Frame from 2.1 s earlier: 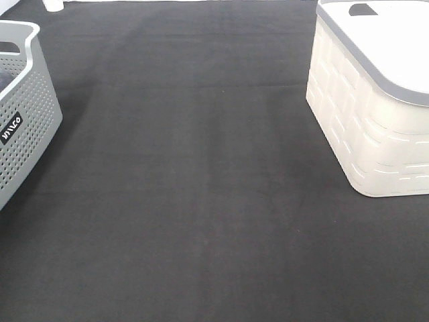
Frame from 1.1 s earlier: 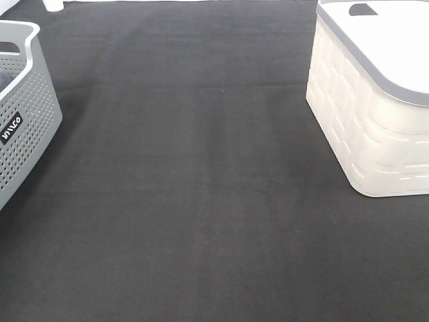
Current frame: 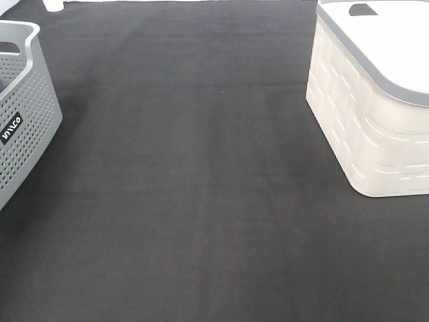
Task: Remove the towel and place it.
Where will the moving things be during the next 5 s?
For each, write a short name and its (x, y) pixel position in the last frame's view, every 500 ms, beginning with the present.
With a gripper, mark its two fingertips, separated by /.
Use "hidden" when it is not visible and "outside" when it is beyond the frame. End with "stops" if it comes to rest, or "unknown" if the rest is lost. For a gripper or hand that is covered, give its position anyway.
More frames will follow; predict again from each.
grey-purple towel: (2, 84) (38, 76) (75, 68) (111, 60) (122, 64) (108, 66) (117, 66) (121, 70) (128, 72) (144, 76) (173, 76)
right gripper: outside outside outside outside outside (390, 168)/(392, 165) (360, 165)/(362, 162) (360, 167)/(362, 163) (353, 162)/(355, 159) (334, 143)/(337, 141) (312, 114)/(314, 112)

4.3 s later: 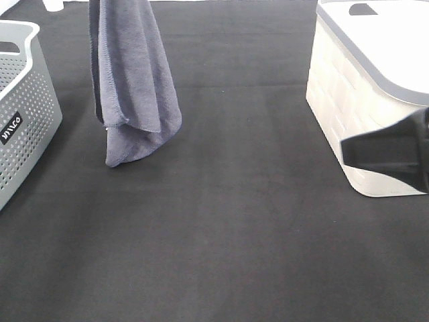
grey-purple towel: (134, 76) (164, 76) (193, 76) (220, 77) (226, 80) (221, 78) (222, 78) (221, 78) (221, 78) (223, 83) (233, 96)
right gripper: (342, 153)/(345, 150) (319, 124)/(322, 122) (296, 95)/(299, 93) (273, 80)/(279, 76) (236, 130)/(264, 109) (218, 119)/(245, 106) (212, 137)/(237, 124) (215, 135)/(233, 125) (221, 132)/(230, 127) (237, 142)/(239, 138) (282, 137)/(283, 133)

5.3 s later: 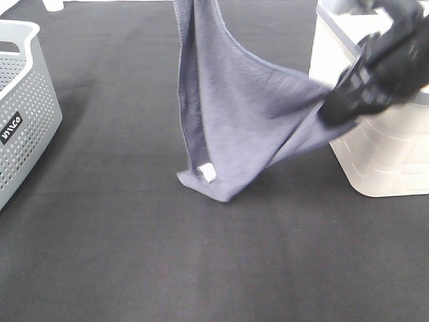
grey-purple towel: (241, 104) (250, 83) (230, 62) (208, 41) (204, 44) (210, 76) (212, 106) (203, 131) (203, 157) (203, 174) (201, 184)
left gripper: outside outside outside outside outside outside (130, 119)/(126, 117) (106, 161)/(101, 158) (98, 199)/(92, 196) (98, 214)/(86, 206) (104, 221)/(78, 201)
right gripper: (322, 117)/(322, 113) (341, 45)/(339, 40) outside outside (268, 13)/(270, 11) (283, 73)/(286, 71) (296, 129)/(299, 128) (297, 165)/(302, 164) (306, 203)/(311, 202) (307, 222)/(323, 219) (299, 221)/(333, 215)

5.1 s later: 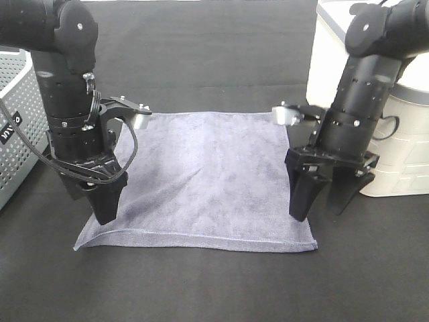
left gripper: (106, 223)/(76, 199) (122, 172)/(80, 157) (99, 93)/(46, 80) outside outside outside outside outside outside outside outside
right gripper: (298, 219)/(335, 213) (291, 139)/(334, 136) (291, 16)/(342, 25) outside outside outside outside outside outside outside outside

